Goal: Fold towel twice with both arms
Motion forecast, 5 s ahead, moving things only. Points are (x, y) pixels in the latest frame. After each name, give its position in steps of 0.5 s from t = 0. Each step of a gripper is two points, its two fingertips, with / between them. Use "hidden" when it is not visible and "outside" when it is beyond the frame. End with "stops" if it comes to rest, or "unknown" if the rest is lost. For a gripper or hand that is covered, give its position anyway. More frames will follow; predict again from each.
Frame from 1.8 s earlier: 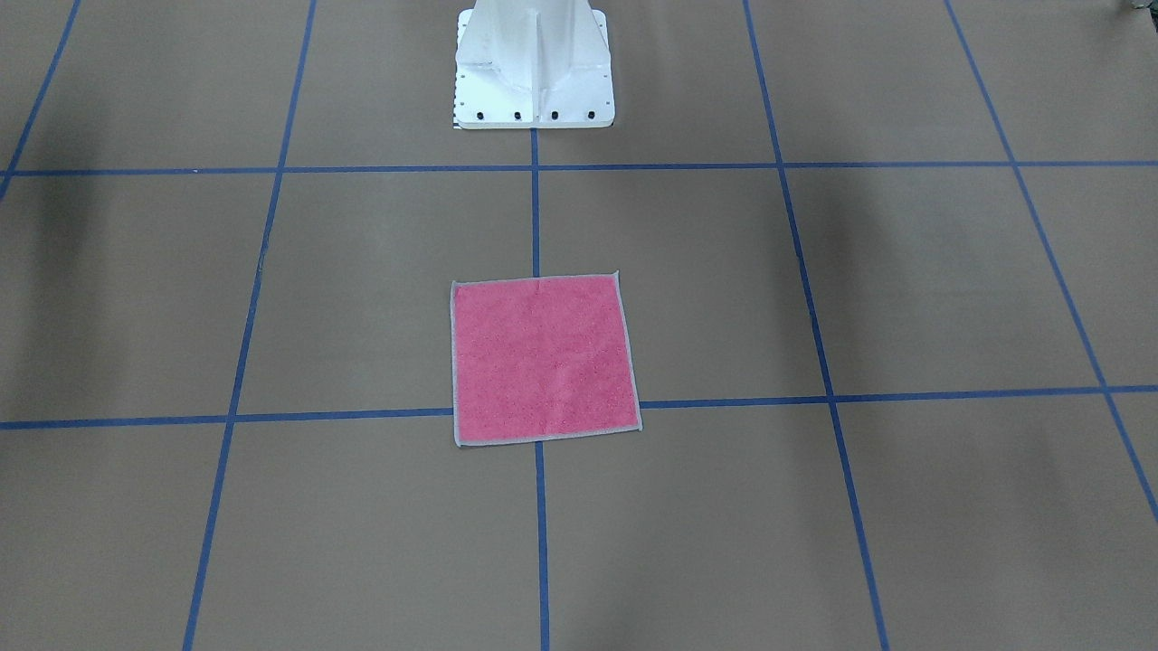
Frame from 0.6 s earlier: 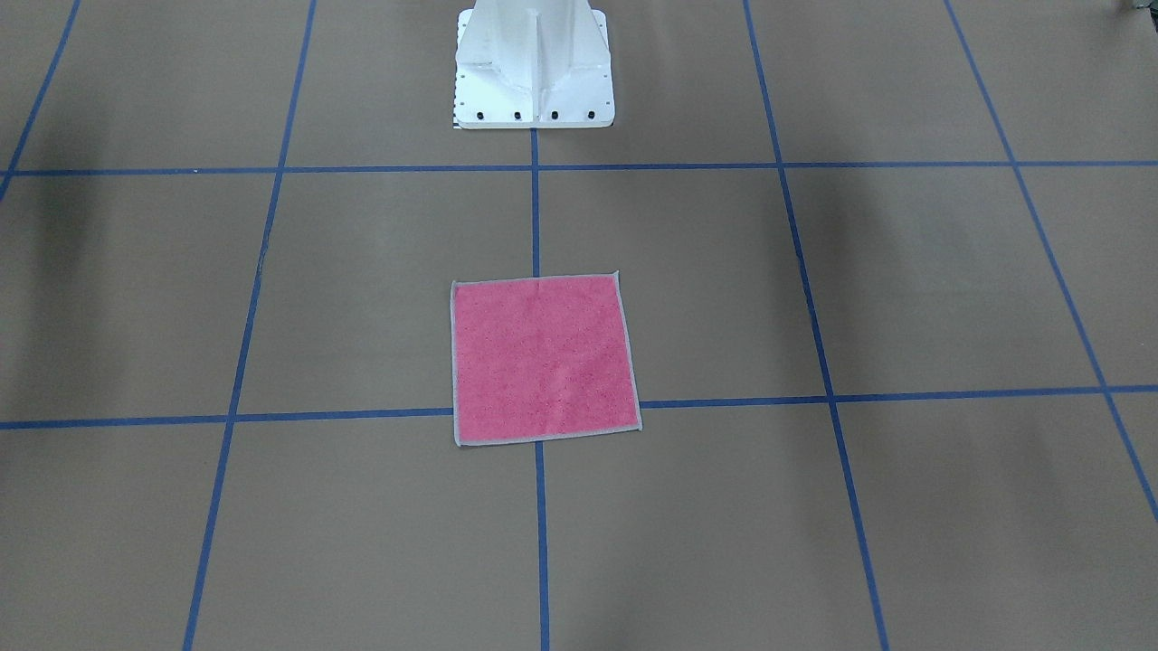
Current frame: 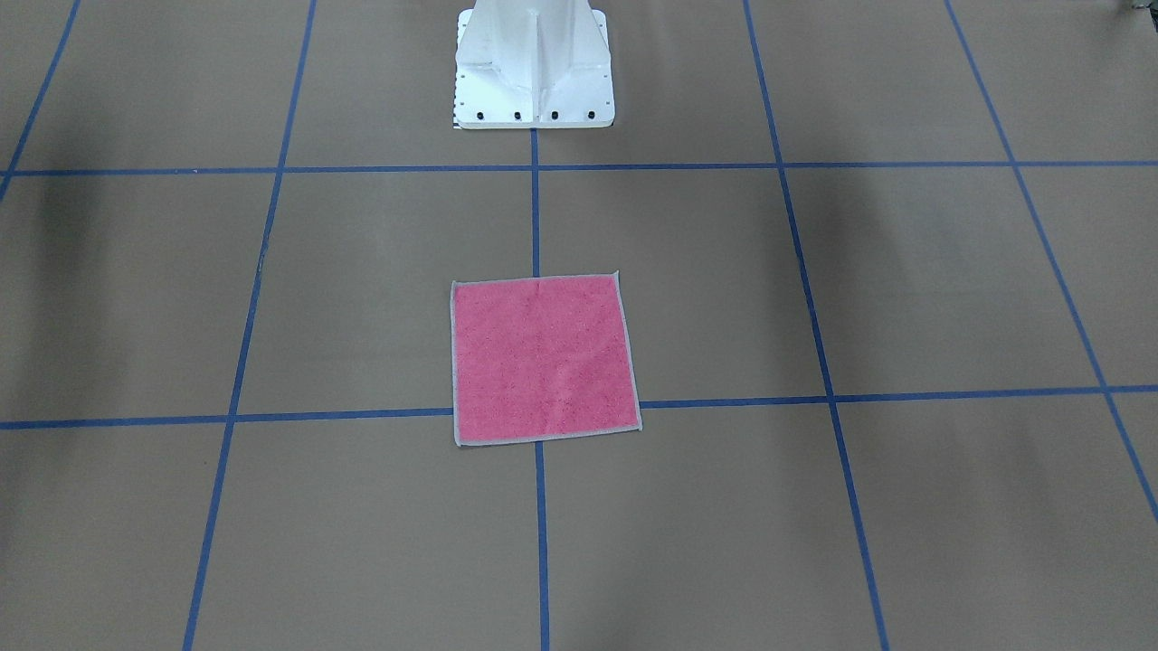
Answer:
robot's left gripper: outside outside outside outside/(1146, 276) outside/(1122, 276) stops
robot's right gripper: outside (71, 278)/(8, 283) (275, 284)/(221, 277) (434, 268)/(386, 252) (474, 268)/(430, 248) (477, 279)/(444, 261) (473, 284)/(444, 268) (472, 287)/(446, 274) stops

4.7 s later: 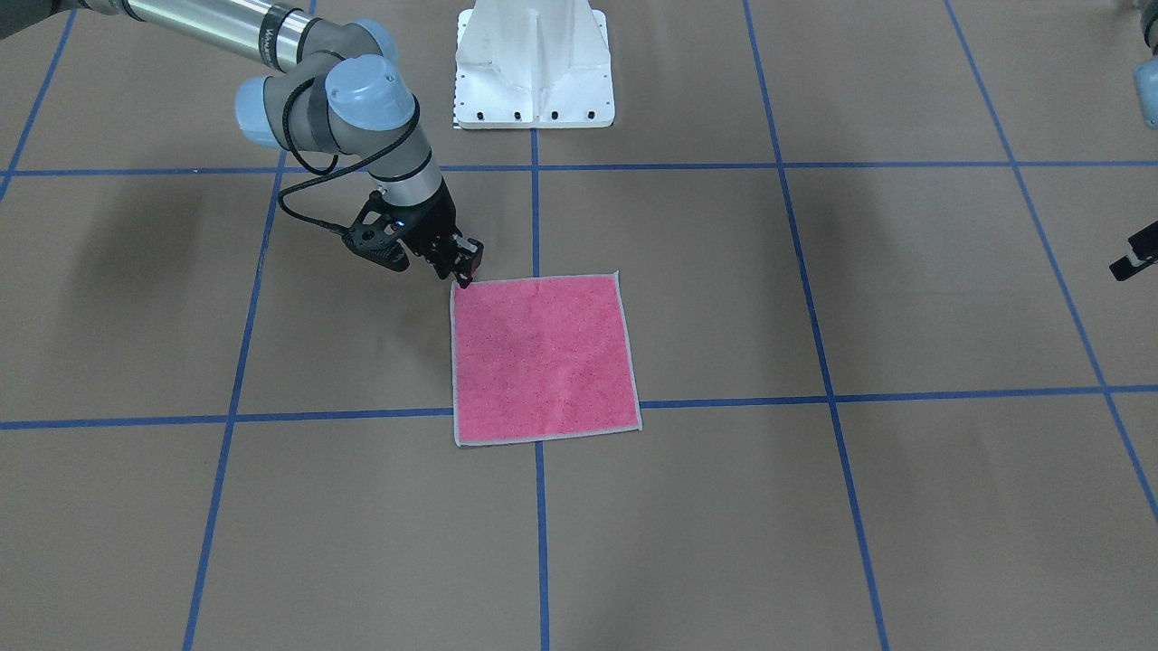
pink and grey towel: (541, 358) (541, 358) (541, 358) (541, 357) (537, 351) (523, 335) (512, 322) stops
robot's left gripper: outside/(1118, 274) outside/(1118, 274) outside/(1118, 274) outside/(1118, 275) (1145, 292)/(1088, 295) (1024, 313)/(971, 327) (849, 266)/(802, 287) (724, 231)/(676, 251) (636, 223)/(589, 241) (608, 228)/(568, 242) (601, 231)/(567, 243)
robot's right gripper: (469, 285)/(451, 277) (465, 285)/(452, 279) (462, 285)/(452, 281) (457, 282)/(457, 282) (455, 272)/(455, 272) (444, 253)/(444, 253) (433, 232)/(433, 232) stops

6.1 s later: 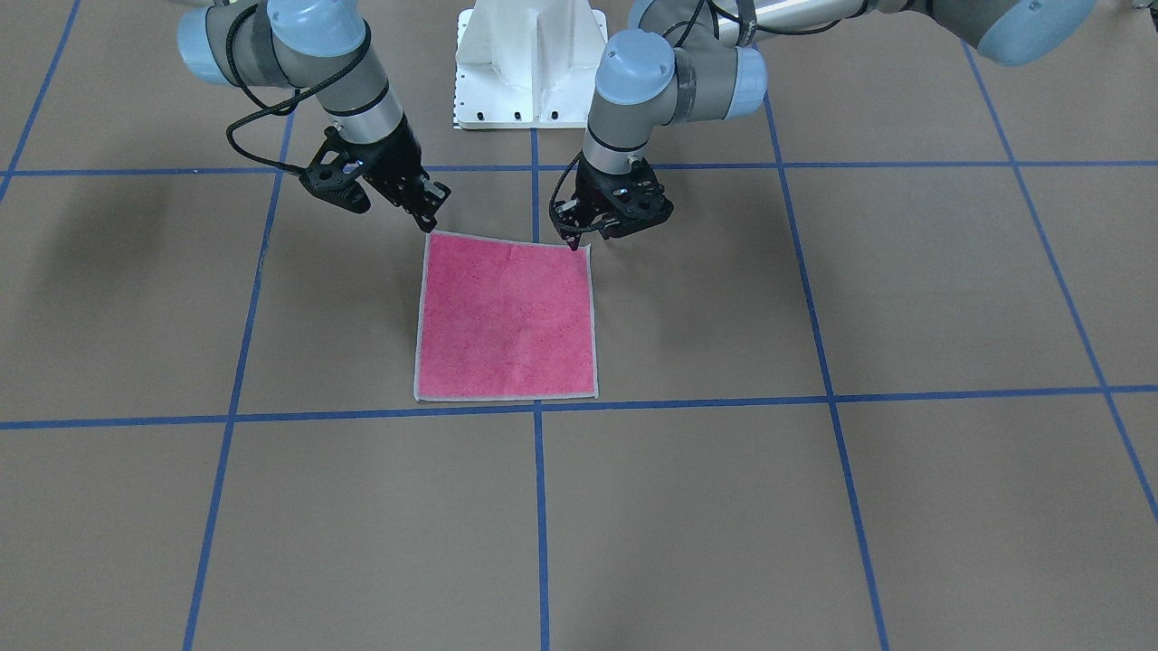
pink and grey towel: (507, 318) (507, 318) (507, 318) (507, 318) (507, 318) (507, 318) (509, 315) (517, 304) (525, 294) (526, 284) (525, 275)
robot's left gripper: (601, 238)/(571, 248) (601, 240)/(573, 250) (602, 241)/(574, 250) (597, 243)/(572, 251) (595, 245)/(572, 253) (595, 247)/(574, 254) (584, 251)/(583, 251) (576, 245)/(576, 245) (601, 218)/(601, 218) (604, 205)/(604, 205) (597, 201)/(597, 201)
robot's right gripper: (433, 229)/(433, 229) (432, 229)/(432, 229) (432, 229)/(432, 229) (432, 229)/(432, 229) (431, 230)/(431, 230) (431, 229)/(431, 229) (430, 229)/(430, 229) (431, 229)/(431, 229) (434, 224)/(434, 224) (444, 206)/(444, 206) (449, 190)/(449, 190)

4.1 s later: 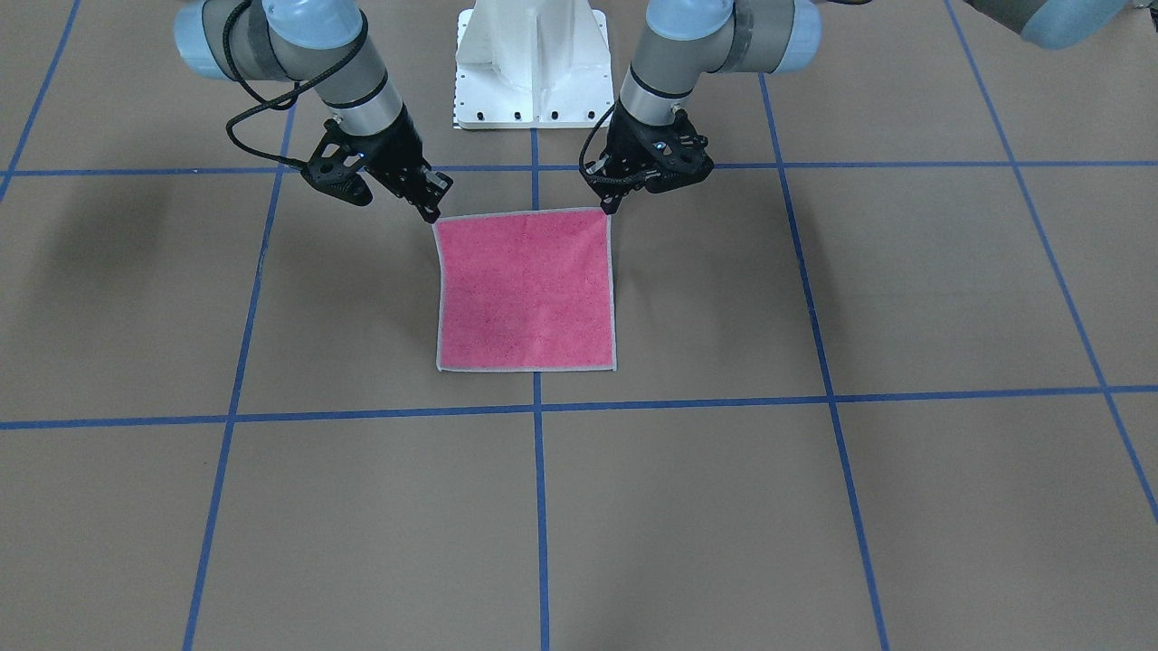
pink and grey towel: (527, 291) (525, 282) (525, 276) (525, 279) (525, 293) (525, 306) (525, 310) stops
robot's left gripper: (606, 213)/(606, 213) (602, 204)/(602, 204) (596, 202)/(596, 202) (590, 230)/(590, 230) (592, 266)/(592, 266) (603, 284)/(603, 284) (606, 303)/(606, 303) (610, 315)/(610, 315) (603, 322)/(603, 322) stops
robot's right gripper: (436, 220)/(436, 220) (446, 202)/(446, 202) (450, 187)/(450, 187) (444, 216)/(444, 216) (443, 244)/(443, 244) (439, 266)/(439, 266) (441, 280)/(441, 280) (441, 291)/(441, 291) (442, 300)/(442, 300) (444, 312)/(444, 312) (448, 319)/(448, 319)

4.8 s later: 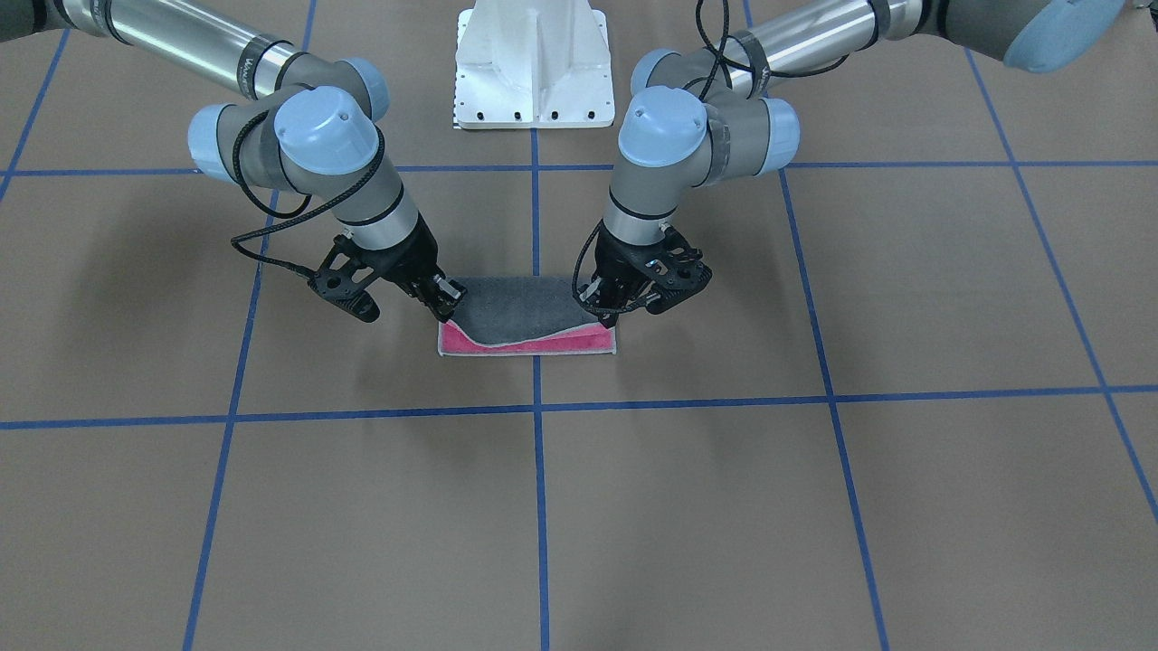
robot's left gripper: (606, 326)/(606, 326) (606, 327)/(606, 327) (609, 330)/(609, 330) (611, 330)/(611, 330) (616, 333)/(615, 334) (642, 331)/(614, 348) (656, 326)/(614, 354) stops
robot's right gripper: (448, 318)/(448, 318) (447, 321)/(447, 321) (444, 324)/(444, 324) (447, 324)/(447, 324) (452, 329)/(451, 328) (462, 341)/(433, 324) (460, 329)/(413, 302) (464, 300)/(433, 269) (460, 292)/(444, 272) (460, 295)/(445, 275) (459, 290)/(453, 281)

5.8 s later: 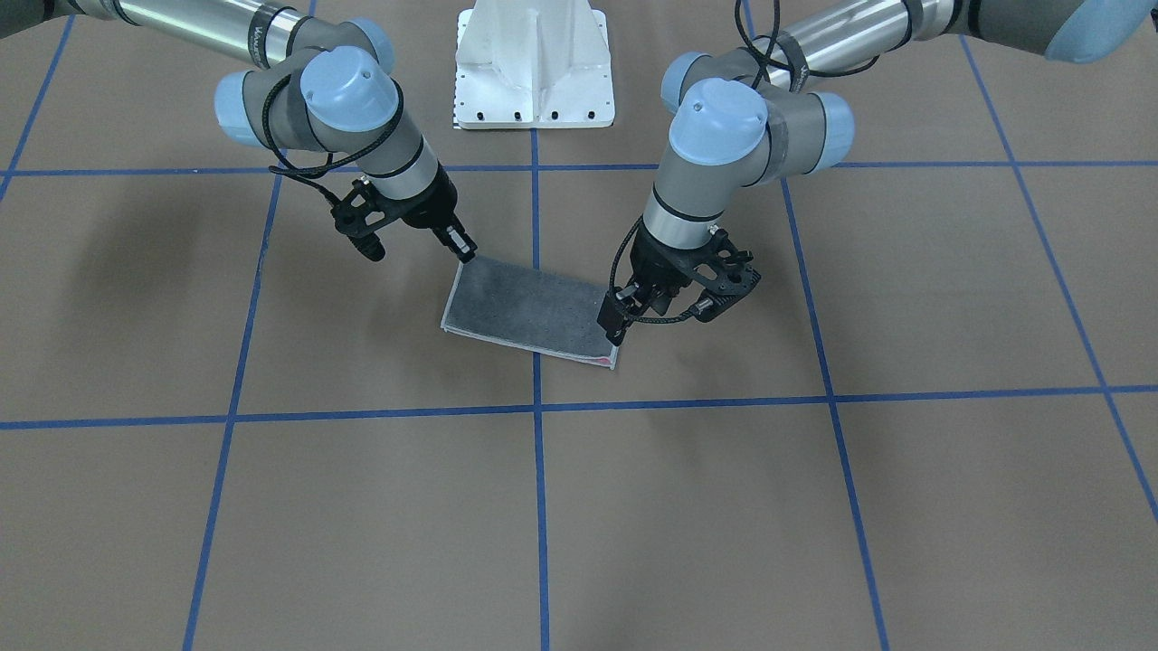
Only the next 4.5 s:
pink and grey towel: (534, 311) (538, 280) (545, 255) (557, 244) stops
robot's left gripper: (656, 317)/(615, 344) (656, 297)/(615, 324) (657, 291)/(615, 317) (656, 290)/(615, 316) (665, 274)/(625, 299) (659, 238)/(627, 262) (644, 203)/(621, 222) (621, 172)/(600, 187) (597, 150)/(578, 164) (586, 153)/(568, 165)
robot's right gripper: (469, 262)/(469, 261) (494, 214)/(494, 214) (531, 173)/(531, 172) (553, 157)/(553, 157) (568, 166)/(553, 150) (542, 214)/(507, 176) (494, 265)/(456, 227) (475, 292)/(439, 252) stops

